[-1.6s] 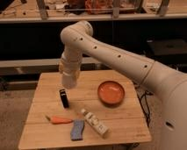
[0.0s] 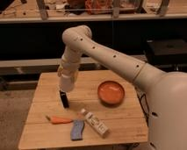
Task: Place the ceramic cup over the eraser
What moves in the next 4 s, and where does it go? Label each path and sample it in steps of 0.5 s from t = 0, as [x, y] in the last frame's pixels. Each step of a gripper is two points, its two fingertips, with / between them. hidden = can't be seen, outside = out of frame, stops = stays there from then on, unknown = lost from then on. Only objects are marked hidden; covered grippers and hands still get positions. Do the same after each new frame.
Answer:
white ceramic cup: [67, 84] [66, 85] [67, 86] [65, 87] [64, 88] [64, 90] [64, 91] stops
robot's right gripper: [66, 79]/[64, 78] [66, 80]/[64, 79] [66, 80]/[64, 80] [64, 81]/[62, 81] [62, 83]/[61, 82] [63, 85]/[61, 84] [62, 86]/[60, 86] [62, 87]/[60, 87] [64, 87]/[56, 87]

